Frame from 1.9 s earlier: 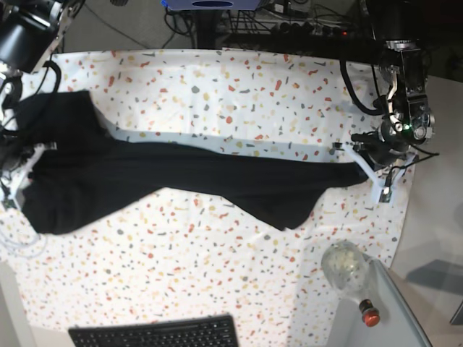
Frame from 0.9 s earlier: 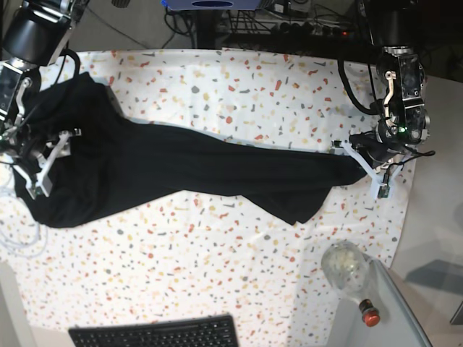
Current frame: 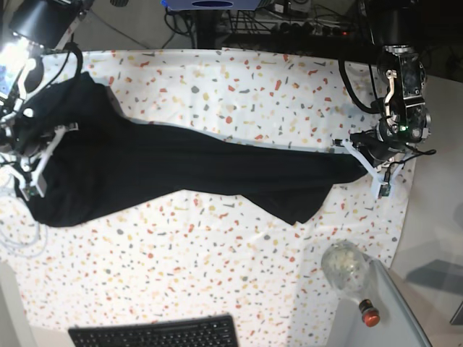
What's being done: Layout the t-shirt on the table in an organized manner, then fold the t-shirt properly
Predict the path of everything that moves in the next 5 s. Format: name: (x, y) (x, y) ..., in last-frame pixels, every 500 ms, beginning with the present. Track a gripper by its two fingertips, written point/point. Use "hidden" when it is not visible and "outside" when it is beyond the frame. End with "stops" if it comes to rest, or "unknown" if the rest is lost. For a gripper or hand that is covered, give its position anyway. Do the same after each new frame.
black t-shirt: (158, 160) (159, 158) (160, 157) (159, 156) (155, 164) (148, 211) (150, 284) (158, 275) (166, 214) stops
robot's left gripper: (360, 164)/(358, 164) (361, 163)/(359, 162) (361, 162)/(359, 162) (361, 162)/(359, 162) (363, 168)/(361, 167) (328, 270)/(326, 270) outside (320, 213)/(318, 212) (318, 150)/(316, 149) (318, 150)/(316, 150) (330, 151)/(328, 150)
robot's right gripper: (52, 154)/(51, 154) (78, 114)/(77, 114) (73, 129)/(48, 131) (91, 132)/(63, 135) (68, 141)/(67, 141) (35, 276)/(34, 276) outside (13, 198)/(12, 199) (43, 149)/(42, 149) (14, 132)/outside (34, 199)/(34, 199)

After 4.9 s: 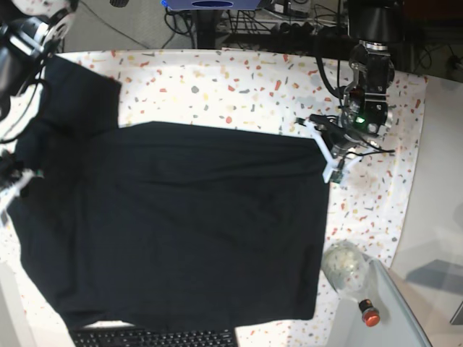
black t-shirt: (163, 211) (181, 210) stops
robot's left gripper: (324, 150)/(322, 149) (354, 162)/(352, 161) (352, 147)/(350, 147) (352, 148)/(350, 147) (353, 148)/(351, 147) (352, 148)/(351, 147) (362, 142)/(341, 139) (392, 120)/(361, 133) (383, 133)/(351, 140) (369, 145)/(339, 154) (357, 141)/(348, 144)
robot's right gripper: (24, 197)/(20, 197) (50, 182)/(50, 182) (37, 123)/(19, 117) (83, 119)/(53, 114) (99, 108)/(71, 101) (95, 108)/(88, 106) (100, 102)/(100, 101) (92, 105)/(92, 105) (88, 112)/(87, 112) (83, 113)/(82, 113) (83, 113)/(83, 113)

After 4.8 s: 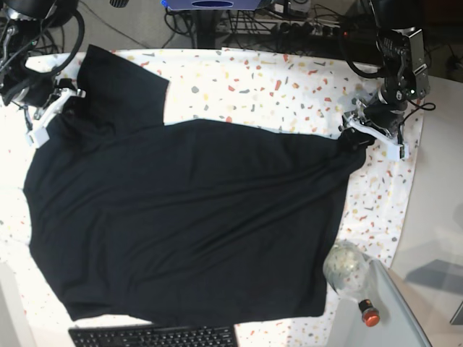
black t-shirt: (179, 207) (178, 205) (172, 197) (171, 194) (174, 205) (174, 228) (172, 236) stops
robot's left gripper: (360, 144)/(344, 148) (350, 135)/(349, 135) (330, 111)/(329, 111) (333, 109)/(332, 109) (332, 154)/(331, 154) (330, 189)/(329, 189) (310, 213)/(309, 213) (315, 218)/(314, 218) (326, 223)/(311, 230) (374, 175)/(352, 185) (385, 130)/(384, 130)
robot's right gripper: (83, 113)/(83, 113) (80, 114)/(80, 114) (36, 113)/(35, 113) (46, 103)/(45, 103) (56, 163)/(55, 163) (51, 209)/(51, 209) (47, 223)/(46, 222) (44, 227)/(44, 226) (34, 232)/(23, 221) (65, 179)/(53, 165) (83, 164)/(75, 149)

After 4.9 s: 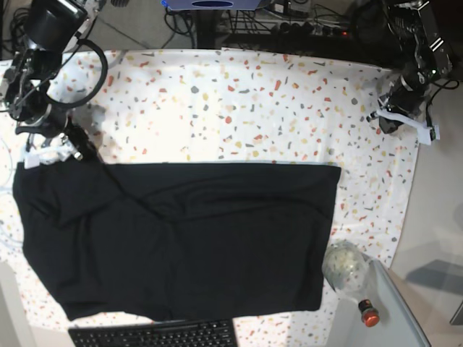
robot's left gripper: (384, 131)/(384, 131) (382, 133)/(382, 133) (382, 132)/(382, 132) (383, 133)/(383, 133) (384, 133)/(384, 133) (383, 132)/(383, 132) (366, 143)/(340, 154) (348, 169)/(324, 182) (327, 171)/(326, 172) (329, 170)/(328, 170) (332, 168)/(331, 168)
robot's right gripper: (85, 161)/(76, 146) (78, 166)/(73, 155) (83, 167)/(83, 166) (88, 173)/(88, 172) (82, 197)/(81, 196) (82, 245)/(80, 242) (60, 237)/(37, 223) (27, 175)/(11, 157) (33, 169)/(27, 147) (32, 174)/(27, 158) (26, 175)/(25, 166)

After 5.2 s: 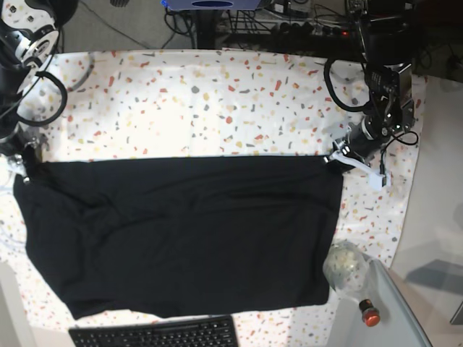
black t-shirt: (176, 233) (177, 223) (174, 252) (175, 238) (176, 182) (174, 175) (173, 167) stops
robot's left gripper: (336, 167)/(335, 168) (340, 161)/(339, 161) (342, 259)/(341, 259) (343, 181)/(341, 182) (336, 109)/(334, 109) (335, 107)/(334, 107) (335, 101)/(333, 101) (362, 101)/(331, 108) (387, 120)/(364, 127) (387, 116)/(387, 116) (386, 117)/(386, 117)
robot's right gripper: (29, 174)/(29, 173) (13, 178)/(12, 177) outside outside (15, 110)/(15, 110) (14, 100)/(14, 99) (15, 91)/(15, 91) (9, 103)/outside outside (9, 190)/outside (14, 184)/(9, 180)

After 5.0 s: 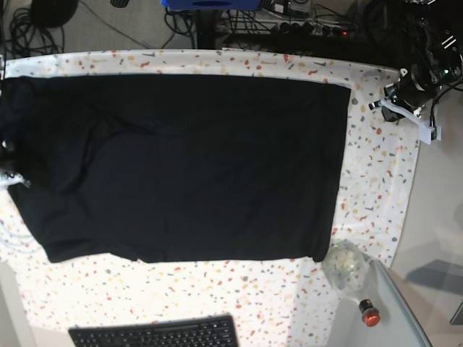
black t-shirt: (173, 167) (173, 167) (174, 167) (181, 167) stops
robot's left gripper: (386, 117)/(386, 117) (382, 111)/(382, 111) (382, 111)/(382, 111) (382, 117)/(382, 117) (383, 116)/(382, 116) (387, 116)/(387, 116) (387, 117)/(387, 117) (386, 117)/(386, 117) (386, 117)/(386, 117) (390, 158)/(377, 163) (345, 200)/(315, 208)
robot's right gripper: (14, 184)/(9, 180) (14, 188)/(13, 187) (20, 199)/(19, 199) (37, 157)/(36, 156) (51, 149)/(39, 140) (39, 222)/(24, 212) (48, 205)/(33, 197) (53, 207)/(42, 201) (45, 207)/(44, 207) (39, 232)/(38, 231) (38, 232)/(37, 232)

